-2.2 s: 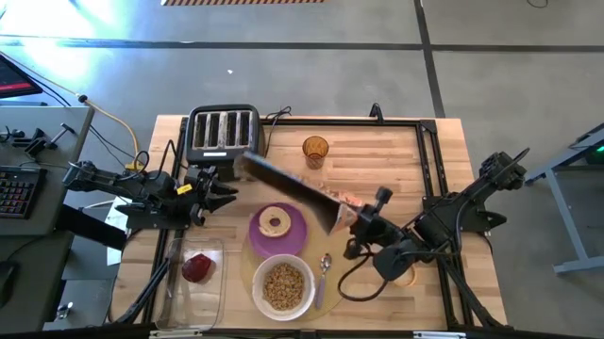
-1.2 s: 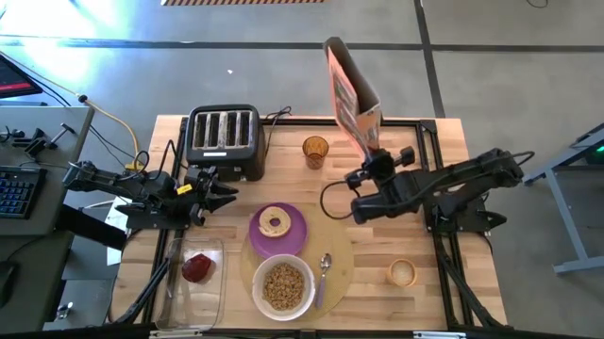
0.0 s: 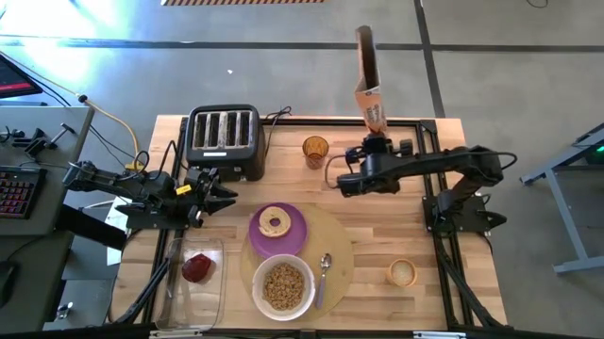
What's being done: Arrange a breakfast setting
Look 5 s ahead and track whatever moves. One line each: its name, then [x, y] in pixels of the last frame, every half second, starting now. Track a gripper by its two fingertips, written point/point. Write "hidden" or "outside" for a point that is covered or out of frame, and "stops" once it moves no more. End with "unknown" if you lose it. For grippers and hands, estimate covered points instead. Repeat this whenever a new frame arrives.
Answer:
orange cereal box: [370, 88] [384, 106] [395, 122] [397, 126] stops
robot's right gripper: [377, 131]/[379, 131] [390, 148]/[392, 148] [387, 162]/[388, 163] [386, 165]/[388, 166] [384, 167]/[389, 168] [383, 171]/[391, 172] [380, 174]/[391, 175] [382, 176]/[393, 177] [382, 177]/[393, 177] [382, 182]/[393, 184] [370, 191]/[380, 191]

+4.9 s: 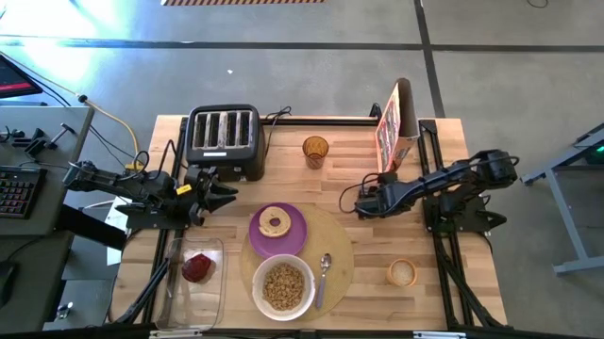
robot's left gripper: [238, 193]/[236, 198] [237, 193]/[236, 199] [237, 185]/[237, 191] [236, 180]/[235, 186] [232, 207]/[229, 213] [236, 189]/[235, 195] [236, 185]/[235, 190] [236, 184]/[235, 189] [235, 187]/[235, 192] [220, 195]/[222, 200] [204, 214]/[207, 218]
robot's right gripper: [375, 191]/[386, 192] [358, 185]/[368, 181] [362, 173]/[371, 166] [382, 166]/[388, 156] [384, 171]/[388, 161] stops

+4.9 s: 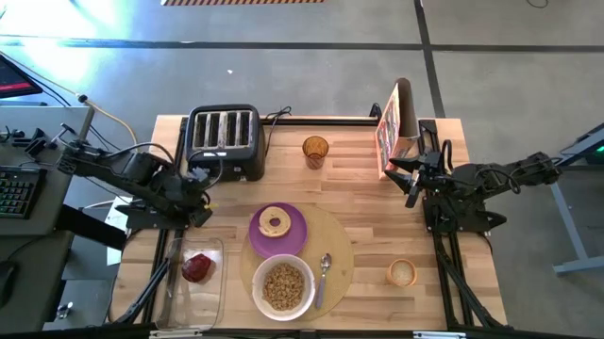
red apple: [196, 268] [196, 268] [196, 268] [196, 268] [196, 268] [197, 269] [198, 269] [199, 269] [204, 263] [220, 253] [225, 251]
robot's left gripper: [206, 207]/[210, 211] [193, 231]/[201, 239] [186, 250]/[201, 263] [188, 259]/[204, 273] [189, 262]/[206, 277] [192, 263]/[208, 277] [194, 264]/[208, 279] [193, 266]/[207, 280] [200, 262]/[213, 275] [217, 246]/[228, 259] [223, 247]/[233, 260]

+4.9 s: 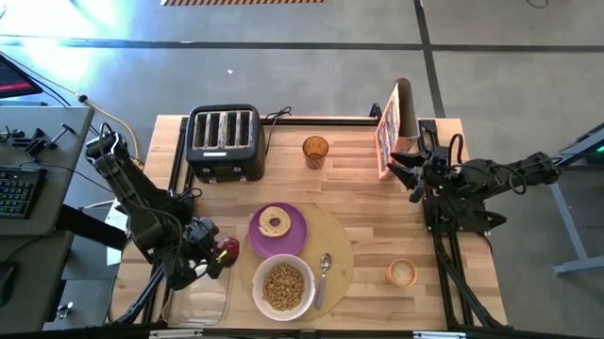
red apple: [225, 251] [227, 246] [246, 222] [267, 212] [284, 218] [292, 229] [293, 235] stops
robot's left gripper: [223, 246]/[234, 260] [223, 243]/[232, 256] [241, 215]/[249, 230] [266, 203]/[272, 221] [288, 210]/[295, 227] [292, 221]/[300, 237] [292, 229]/[300, 244] [291, 229]/[299, 244] [290, 226]/[298, 243] [291, 223]/[299, 240] [288, 213]/[292, 233]
robot's right gripper: [387, 164]/[390, 156] [388, 164]/[390, 156] [376, 171]/[379, 161] [371, 175]/[374, 165] [371, 175]/[373, 165] [369, 179]/[373, 170] [368, 181]/[371, 173] [368, 183]/[371, 174] [367, 183]/[371, 174] [367, 185]/[370, 176] [374, 182]/[376, 173]

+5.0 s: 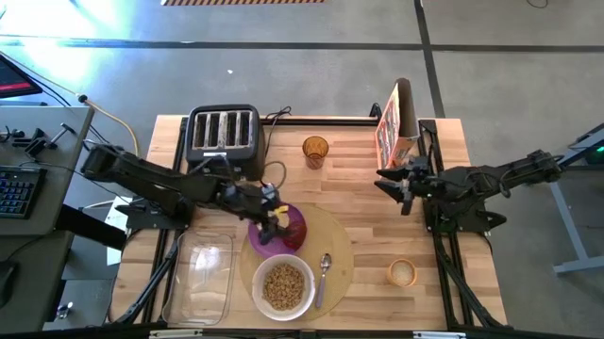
robot's left gripper: [288, 213]/[292, 233] [268, 187]/[270, 211] [251, 183]/[252, 205] [248, 186]/[248, 208] [248, 196]/[245, 218] [248, 202]/[243, 225] [248, 202]/[243, 224] [247, 204]/[243, 225] [246, 202]/[241, 222] [242, 197]/[235, 218] [237, 188]/[231, 209]
robot's right gripper: [374, 182]/[376, 173] [411, 185]/[408, 172] [419, 178]/[417, 166] [394, 191]/[393, 180] [386, 199]/[384, 188] [382, 203]/[381, 192] [382, 203]/[381, 192] [382, 203]/[381, 192] [382, 203]/[381, 192] [380, 190]/[381, 180] [380, 182]/[382, 173]

